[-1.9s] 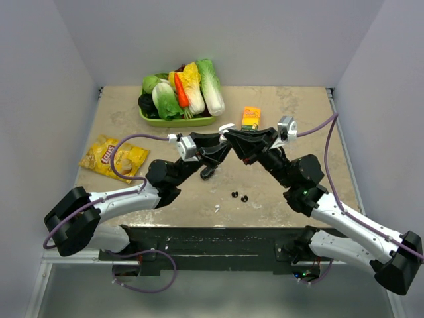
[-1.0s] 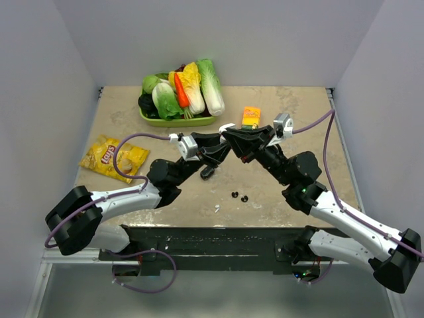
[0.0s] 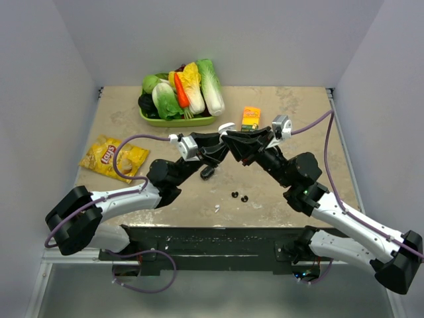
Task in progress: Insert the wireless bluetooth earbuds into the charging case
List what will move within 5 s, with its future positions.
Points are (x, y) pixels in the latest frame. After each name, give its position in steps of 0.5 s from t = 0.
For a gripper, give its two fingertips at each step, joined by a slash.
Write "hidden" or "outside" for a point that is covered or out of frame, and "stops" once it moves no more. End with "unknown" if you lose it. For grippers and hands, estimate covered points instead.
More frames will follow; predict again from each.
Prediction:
white charging case: (227, 131) (227, 131) (226, 131) (226, 131) (225, 132) (225, 134) (225, 134) (223, 136) stops
robot's left gripper: (232, 132)/(236, 138) (231, 131)/(236, 137) (231, 131)/(236, 137) (231, 131)/(235, 137) (229, 132)/(234, 138) (229, 134)/(234, 140) (228, 135)/(233, 141) (227, 136)/(232, 142) (224, 137)/(229, 143) stops
robot's right gripper: (222, 135)/(226, 132) (222, 136)/(226, 131) (219, 134)/(228, 125) (227, 130)/(235, 124) (230, 135)/(230, 135) (226, 139)/(226, 139) (223, 140)/(223, 140) (226, 140)/(228, 138) (222, 140)/(222, 140) (218, 142)/(218, 142) (215, 143)/(215, 143)

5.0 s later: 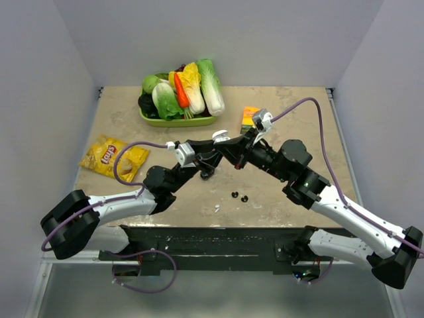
robot's right gripper: (215, 144)/(215, 144) (216, 145)/(219, 140) (221, 140)/(221, 140) (217, 142)/(217, 142) (217, 143)/(222, 138) (212, 144)/(228, 133) (214, 143)/(232, 133) (209, 139)/(229, 130) (209, 139)/(228, 131) (212, 141)/(231, 132) (214, 142)/(233, 133)

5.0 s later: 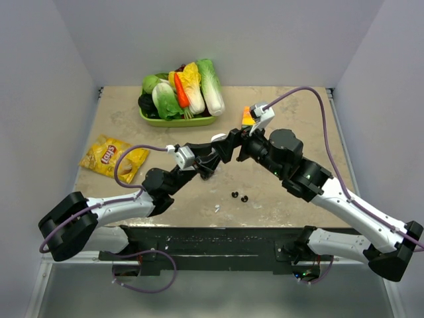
white charging case: (219, 142) (219, 142) (219, 141) (218, 141) (216, 140) (213, 136) (212, 136) (214, 145) (222, 165) (224, 162) (224, 161)
first white earbud: hidden hidden hidden hidden (213, 143) (211, 140) (210, 139) (212, 147) (219, 169) hidden hidden
robot's left gripper: (222, 142)/(227, 148) (222, 142)/(227, 148) (222, 141)/(227, 147) (222, 141)/(227, 147) (220, 140)/(225, 146) (217, 138)/(223, 144) (215, 121)/(221, 126) (217, 152)/(221, 157) (225, 168)/(228, 174) (227, 163)/(231, 169) (228, 162)/(231, 168)
robot's right gripper: (214, 142)/(233, 133) (215, 142)/(234, 133) (215, 142)/(236, 133) (215, 143)/(236, 133) (218, 142)/(239, 132) (223, 140)/(244, 129) (216, 141)/(236, 129) (229, 149)/(248, 137) (223, 158)/(241, 141) (218, 164)/(237, 149) (219, 164)/(239, 150)

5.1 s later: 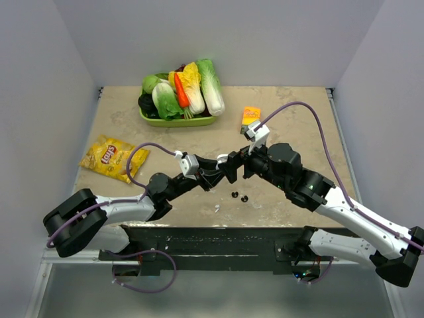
robot's right gripper: (220, 164)/(240, 150) (220, 163)/(241, 150) (221, 163)/(242, 150) (222, 163)/(243, 150) (227, 162)/(248, 150) (225, 164)/(245, 149) (220, 164)/(240, 149) (220, 162)/(240, 148) (221, 162)/(241, 147) (222, 162)/(242, 148) (227, 160)/(249, 147)

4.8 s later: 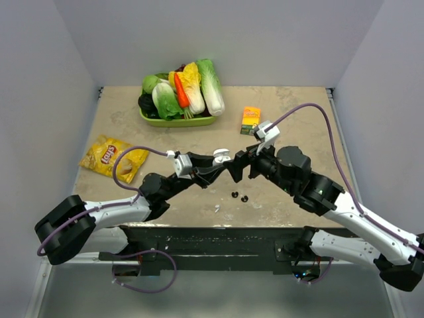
white charging case: (222, 157) (204, 164) (191, 170) (193, 174) (192, 175) (191, 175) (191, 174) (190, 173) (186, 172) (169, 169) (163, 167)
first white earbud: (219, 160) (201, 168) (189, 174) (191, 178) (190, 179) (189, 179) (189, 178) (188, 177) (184, 176) (168, 173) (161, 172)
second white earbud: (217, 208) (217, 208) (217, 208) hidden hidden hidden (217, 208) (194, 182) (172, 157) (172, 157) hidden
robot's left gripper: (225, 157)/(229, 164) (210, 160)/(214, 167) (196, 171)/(200, 178) (198, 173)/(201, 180) (196, 174)/(200, 181) (195, 174)/(199, 180) (195, 174)/(199, 180) (196, 173)/(200, 180) (191, 170)/(196, 177) (171, 165)/(176, 171) (170, 165)/(175, 171)
robot's right gripper: (225, 161)/(246, 148) (234, 159)/(255, 148) (218, 203)/(231, 194) (213, 208)/(224, 202) (214, 207)/(221, 202) (212, 209)/(219, 205) (216, 207)/(218, 205) (223, 195)/(223, 195) (214, 193)/(223, 188) (176, 163)/(187, 158) (169, 156)/(181, 151)

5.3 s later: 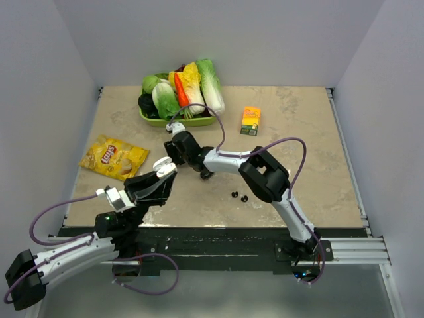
white charging case: (164, 167) (166, 168) (169, 169) (169, 169) (168, 170) (168, 170) (168, 170) (167, 170) (169, 169) (181, 168) (201, 166)
first white earbud: (163, 172) (165, 172) (167, 173) (167, 174) (167, 174) (167, 174) (166, 174) (166, 174) (168, 174) (180, 172) (199, 170)
robot's left gripper: (171, 165)/(176, 171) (173, 165)/(178, 171) (176, 167)/(180, 173) (175, 167)/(179, 174) (176, 167)/(180, 174) (175, 167)/(179, 174) (175, 167)/(179, 174) (174, 168)/(178, 174) (177, 167)/(181, 173) (182, 165)/(186, 171) (210, 162)/(215, 167)
robot's right gripper: (170, 158)/(179, 153) (177, 158)/(180, 156) (190, 164)/(196, 158) (180, 160)/(191, 154) (175, 158)/(185, 154) (178, 158)/(185, 155) (180, 157)/(184, 156) (183, 160)/(185, 159) (199, 166)/(202, 165) (209, 137)/(211, 137) (235, 126)/(237, 125)

